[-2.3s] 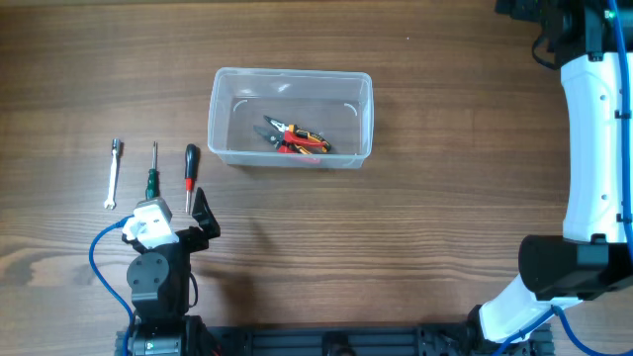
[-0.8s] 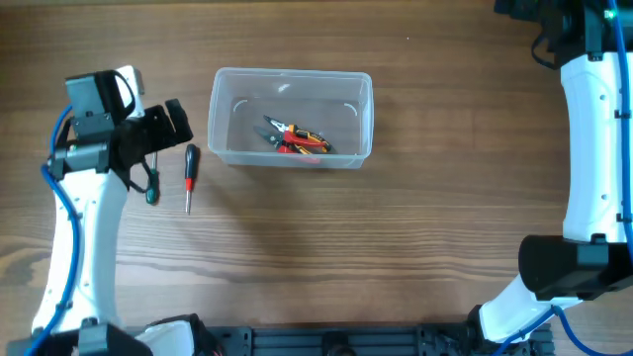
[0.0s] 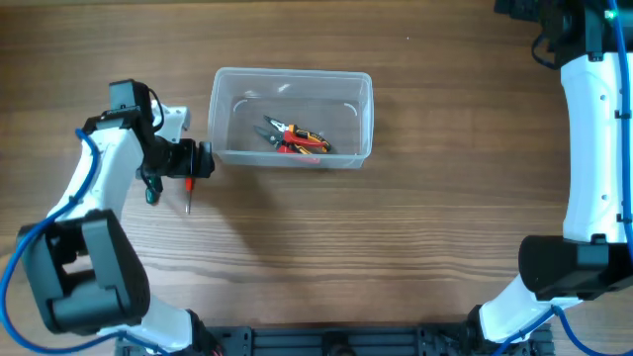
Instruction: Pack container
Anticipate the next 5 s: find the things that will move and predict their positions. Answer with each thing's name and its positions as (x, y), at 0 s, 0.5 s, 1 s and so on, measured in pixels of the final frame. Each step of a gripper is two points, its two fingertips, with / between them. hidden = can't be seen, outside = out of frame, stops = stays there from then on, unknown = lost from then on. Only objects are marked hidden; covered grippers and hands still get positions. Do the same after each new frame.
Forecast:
red and black screwdriver: (190, 176) (190, 176) (190, 176) (190, 176) (186, 175) (186, 173) (174, 151) (139, 79) (194, 83) (248, 87) (292, 95)
robot's left gripper: (171, 166)/(214, 167) (168, 167)/(211, 165) (168, 168)/(210, 166) (180, 166)/(198, 165) (185, 163)/(192, 162) (188, 161)/(190, 161) (176, 140)/(178, 140) (140, 58)/(141, 58) outside (298, 57)/(299, 59) (302, 98)/(302, 99)

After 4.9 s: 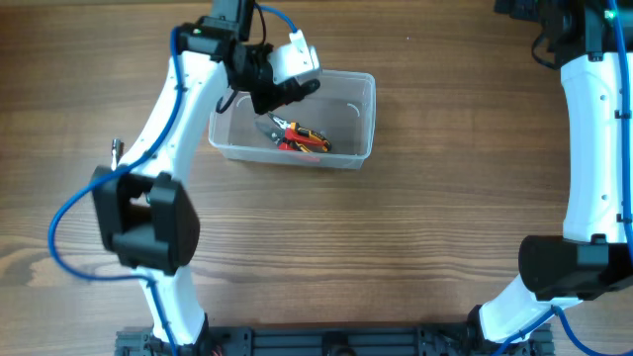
red and black screwdriver: (292, 90) (292, 113) (294, 103) stops
robot's left gripper: (301, 91)/(301, 92) (303, 112)/(303, 114) (302, 102)/(304, 124) (280, 65)/(292, 95) (110, 99)/(163, 99) (118, 136)/(168, 127) (149, 178)/(192, 170) (132, 188)/(175, 179) (137, 184)/(178, 177) (140, 188)/(181, 181) (143, 188)/(175, 182)

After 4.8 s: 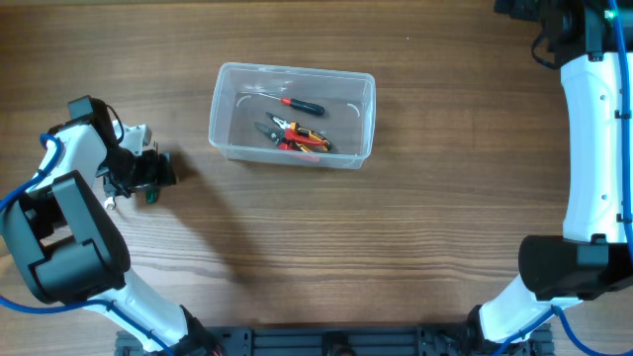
green screwdriver: (152, 175) (152, 175) (152, 175) (152, 175) (153, 175) (156, 174) (150, 163) (122, 105) hidden hidden hidden
robot's left gripper: (141, 188)/(177, 181) (146, 188)/(173, 183) (146, 188)/(172, 183) (146, 185)/(172, 181) (151, 185)/(167, 182) (158, 182)/(159, 182) (154, 174)/(155, 174) (126, 111)/(126, 110) (201, 23)/(201, 23) (294, 40)/(295, 41) (300, 97)/(300, 98)

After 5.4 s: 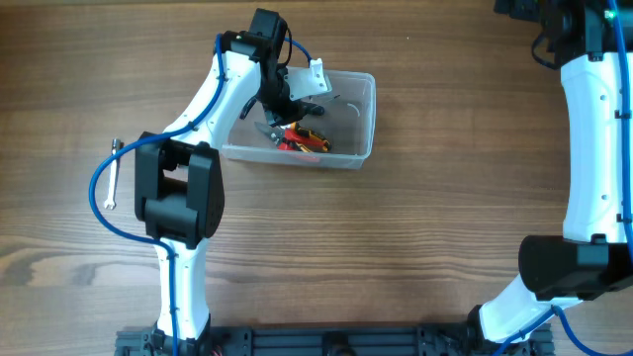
green screwdriver: (310, 105) (310, 106) (302, 112) (299, 112) (300, 107) stops
robot's left gripper: (301, 113)/(301, 113) (301, 114)/(301, 117) (298, 111)/(301, 121) (287, 92)/(298, 131) outside/(252, 26) (103, 31)/(155, 43) (70, 101)/(118, 99) (104, 140)/(146, 140) (112, 150)/(152, 149) (107, 149)/(148, 148) (104, 154)/(145, 148)

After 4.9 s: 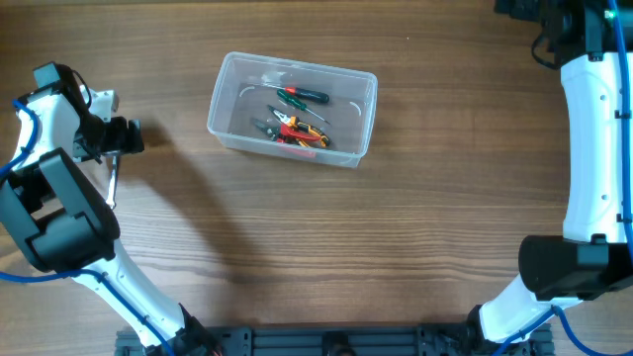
silver wrench: (113, 174) (113, 174) (113, 174) (113, 174) (113, 174) (113, 174) (113, 174) (113, 174) (117, 174) (103, 158) (89, 142)
robot's left gripper: (104, 153)/(145, 148) (107, 158)/(148, 152) (110, 159)/(148, 155) (117, 158)/(142, 156) (114, 160)/(139, 157) (116, 160)/(135, 158) (112, 161)/(133, 160) (113, 161)/(129, 160) (120, 161)/(122, 161) (120, 160)/(120, 160) (90, 125)/(90, 125)

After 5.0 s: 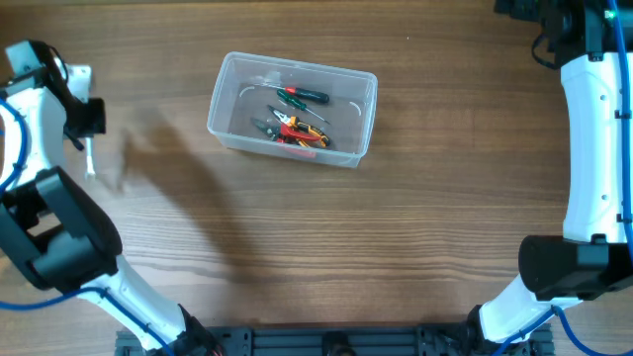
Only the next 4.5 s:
silver wrench: (89, 142) hidden hidden hidden (276, 101) (283, 119) stops
robot's left gripper: (90, 125)/(90, 125) (102, 34)/(102, 34) (243, 5)/(243, 5) (279, 64)/(279, 65) (294, 87)/(294, 88) (306, 109)/(306, 110) (304, 104)/(308, 125) (304, 54)/(317, 99) outside (85, 53)/(144, 33)

